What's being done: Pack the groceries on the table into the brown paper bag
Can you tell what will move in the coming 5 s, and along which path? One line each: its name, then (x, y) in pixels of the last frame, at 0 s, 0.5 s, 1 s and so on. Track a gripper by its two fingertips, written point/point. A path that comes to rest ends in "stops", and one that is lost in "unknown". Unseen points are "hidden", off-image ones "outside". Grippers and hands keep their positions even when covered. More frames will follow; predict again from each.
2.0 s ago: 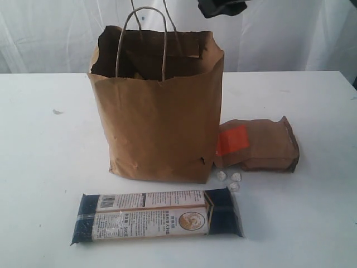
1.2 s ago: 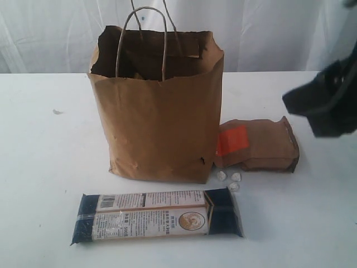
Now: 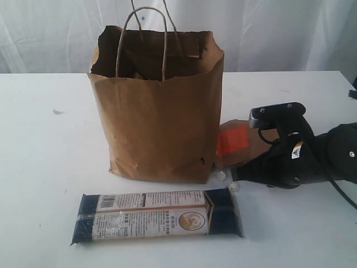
robot's right gripper: (256, 174)/(257, 174) (267, 155)/(267, 155) (261, 151)/(261, 151) (273, 160)/(273, 160) (274, 175)/(274, 175) (260, 147)/(260, 147) (251, 161)/(251, 161) (224, 167)/(238, 162) (227, 169)/(242, 163) (228, 179)/(243, 174) (229, 178)/(243, 173)

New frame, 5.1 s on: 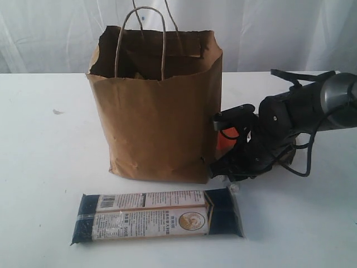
robot's right gripper: (228, 178)/(242, 173) (231, 180)/(239, 178) (236, 130)/(243, 128) (238, 28)/(245, 28) outside (126, 22)/(131, 21) (116, 28)/(123, 27) (122, 1)/outside outside outside (279, 164)/(306, 151)

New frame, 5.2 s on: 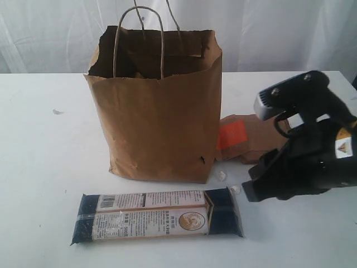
robot's right gripper: (253, 177)/(276, 166) (226, 199)/(247, 191) (228, 185)/(249, 179) (224, 189)/(244, 183) (227, 194)/(246, 189) (227, 193)/(245, 188) (227, 190)/(245, 185) (227, 190)/(245, 185) (226, 191)/(244, 187) (223, 187)/(241, 183) (224, 186)/(242, 181)

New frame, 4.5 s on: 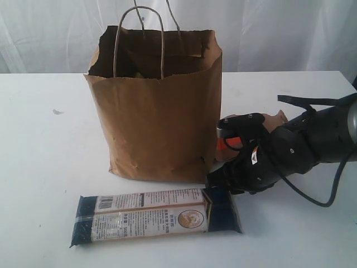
robot's right gripper: (223, 187)/(241, 183) (224, 186)/(242, 181) (227, 187)/(244, 180) (229, 197)/(247, 191) (229, 194)/(241, 190) (241, 122)/(249, 120) (216, 23)/(225, 22) (184, 32)/(194, 31) (180, 38)/(206, 32) (209, 37)/(238, 29) (230, 23)/(260, 14)

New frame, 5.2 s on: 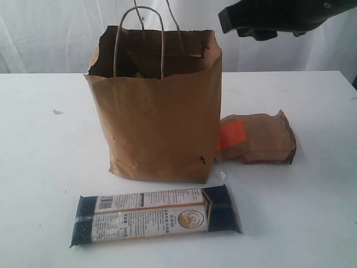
robot's right gripper: (238, 29)/(268, 19) (258, 46)/(290, 36) (272, 95)/(304, 88) (247, 158)/(273, 152) (226, 186)/(245, 186) (215, 176)/(238, 176) (208, 175)/(229, 172) (210, 181)/(231, 175) (217, 180)/(227, 177) (224, 156)/(230, 154) (231, 2)/(239, 1)

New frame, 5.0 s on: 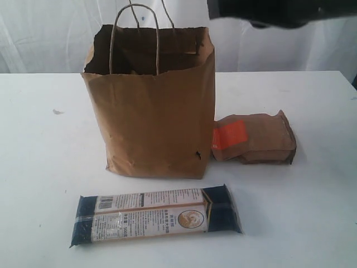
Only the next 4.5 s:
brown pouch with orange label: (254, 138) (254, 138) (254, 138) (254, 138) (254, 138) (254, 138) (254, 138) (254, 138) (255, 138) (266, 142)
robot's right gripper: (231, 2)/(239, 1) outside (152, 40)/(157, 38) (146, 27)/(170, 22) (252, 16)/(281, 3) (323, 93)/(353, 76) (258, 185)/(265, 148) (242, 180)/(244, 147) (239, 167)/(239, 139) (252, 148)/(252, 147)

